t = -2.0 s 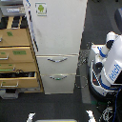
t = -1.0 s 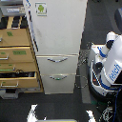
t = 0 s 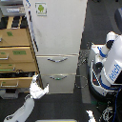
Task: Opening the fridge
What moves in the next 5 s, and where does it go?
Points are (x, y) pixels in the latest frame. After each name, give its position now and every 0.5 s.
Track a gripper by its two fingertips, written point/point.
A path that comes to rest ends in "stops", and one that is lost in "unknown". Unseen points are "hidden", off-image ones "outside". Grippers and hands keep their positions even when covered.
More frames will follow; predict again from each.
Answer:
left gripper: (38, 75)/(48, 84) (36, 61)/(46, 67) (34, 49)/(45, 52) (32, 39)/(43, 41) (30, 35)/(41, 37) (29, 33)/(40, 35) (31, 35)/(39, 36) (34, 39)/(39, 40) (34, 39)/(38, 40) (34, 40)/(37, 41) (34, 43)/(36, 43)

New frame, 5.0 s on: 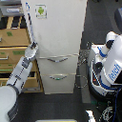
white fridge door: (55, 27) (54, 31) (55, 35) (59, 38) (67, 43) (74, 46) (83, 48) (100, 43) (104, 32) (104, 33) (104, 33)
left gripper: (34, 43)/(36, 43) (35, 49)/(38, 51) (11, 71)/(14, 73) outside (18, 82)/(22, 93) (40, 68)/(45, 78) (62, 55)/(66, 66) (98, 47)/(102, 62) (116, 47)/(117, 61) (84, 46)/(91, 59) (51, 61)/(58, 75)

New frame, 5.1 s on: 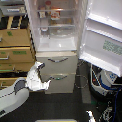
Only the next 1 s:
left gripper: (44, 64)/(51, 79) (32, 67)/(41, 76) (19, 82)/(29, 84)

